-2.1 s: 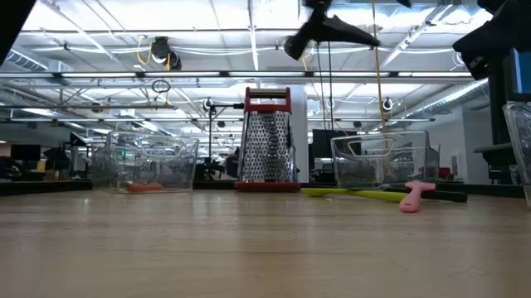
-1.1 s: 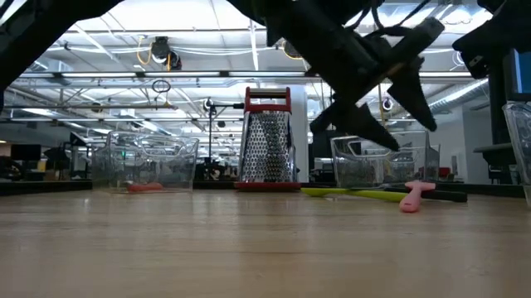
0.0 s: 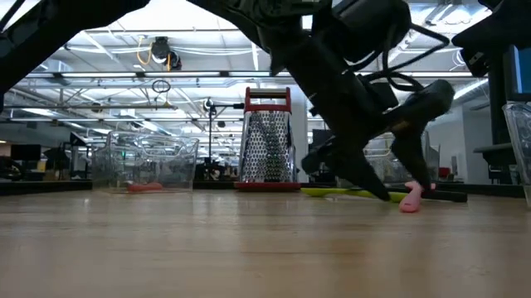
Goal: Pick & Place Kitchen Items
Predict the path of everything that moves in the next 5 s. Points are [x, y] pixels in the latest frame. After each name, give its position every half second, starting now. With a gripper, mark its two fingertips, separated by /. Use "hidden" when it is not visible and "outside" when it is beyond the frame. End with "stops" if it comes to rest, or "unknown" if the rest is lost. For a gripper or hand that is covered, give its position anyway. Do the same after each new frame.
pink peeler: [416, 195] [414, 196] [412, 195] [408, 193] [406, 163] [394, 78] hidden hidden hidden hidden hidden
robot's left gripper: [388, 193]/[425, 182] [377, 221]/[410, 219] [387, 220]/[400, 219] [396, 208]/[398, 208] [401, 163]/[401, 162] [389, 84]/[389, 83] outside outside outside outside outside
robot's right gripper: [454, 46]/[454, 46] [453, 46]/[453, 46] [453, 45]/[453, 45] [453, 45]/[453, 45] [453, 46]/[453, 46] [454, 47]/[454, 47] outside outside outside outside outside

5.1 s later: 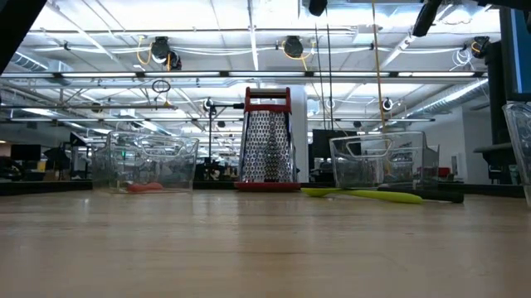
robot's left gripper: outside outside [344, 20]/outside [292, 11]/[309, 0] [292, 11]/[308, 0] [291, 17]/[306, 7] [292, 25]/[306, 16] [294, 20]/[308, 10] [295, 13]/[310, 1] stops

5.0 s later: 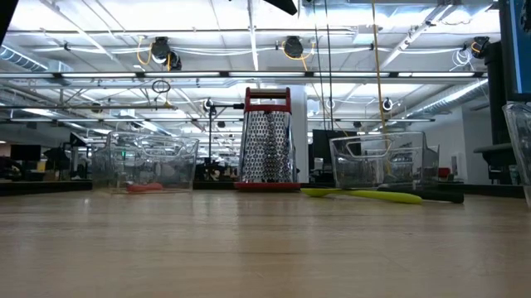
robot's left gripper: [296, 12]/outside [296, 10]/outside [290, 3]/outside [295, 13]/outside [243, 29]/[248, 11] [191, 45]/[188, 27] [146, 55]/[139, 37] [125, 69]/[115, 53] [116, 71]/[105, 56] [116, 81]/[105, 64] [116, 81]/[105, 64]
robot's right gripper: outside outside outside outside [392, 51]/[392, 51] [357, 80]/[357, 80] [367, 101]/[367, 101] [379, 122]/[379, 122] [394, 132]/[394, 139] [401, 143]/[398, 151] [394, 150]/[391, 155]

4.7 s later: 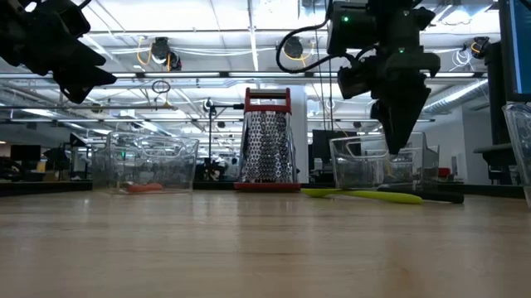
robot's right gripper: [398, 146]/[394, 152] [393, 158]/[390, 162] [390, 163]/[386, 166] [398, 179]/[389, 179] [394, 184]/[386, 182] [392, 160]/[379, 159] [401, 188]/[386, 183] [387, 171]/[373, 166] [387, 183]/[373, 178] [392, 193]/[377, 186] [394, 194]/[380, 189]

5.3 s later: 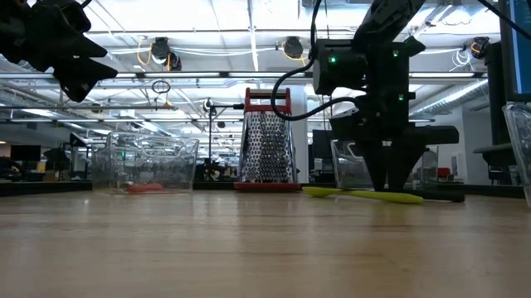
black-handled knife: [402, 194] [417, 194] [422, 194] [423, 194] [424, 194] [429, 172] [397, 129] [347, 87] [354, 93] [371, 99] [385, 108]
robot's left gripper: [117, 74]/[106, 55] [117, 74]/[106, 55] [118, 75]/[108, 56] [117, 77]/[107, 59] [116, 79]/[106, 61] [116, 78]/[106, 60] [119, 71]/[109, 51] [122, 61]/[113, 39] stops
robot's right gripper: [398, 195]/[386, 191] [405, 191]/[396, 189] [403, 180]/[391, 177] [424, 190]/[408, 185] [425, 199]/[412, 195] [428, 192]/[424, 191] [411, 129]/[408, 131] [334, 80]/[336, 84] [352, 89]/[354, 90] [365, 96]/[365, 94] [392, 109]/[390, 108]

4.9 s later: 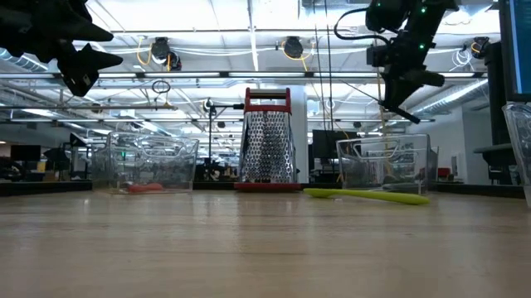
black-handled knife: [385, 104] [385, 121] [385, 137] [387, 142] [390, 141] [391, 148] [390, 159] [391, 172] [392, 178] stops
robot's left gripper: [122, 61]/[113, 39] [122, 61]/[113, 39] [122, 61]/[113, 39] [122, 61]/[113, 39] [122, 61]/[113, 40] [122, 61]/[113, 40] [122, 61]/[113, 40] [122, 62]/[112, 41] [122, 62]/[112, 41] [122, 62]/[113, 40] [119, 71]/[109, 53]
robot's right gripper: [390, 108]/[388, 107] [401, 122]/[397, 121] [406, 142]/[401, 141] [408, 152]/[404, 151] [409, 142]/[405, 142] [405, 153]/[401, 153] [405, 162]/[401, 162] [403, 166]/[394, 164] [402, 148]/[393, 145] [389, 112]/[388, 112] [334, 66]/[334, 66]

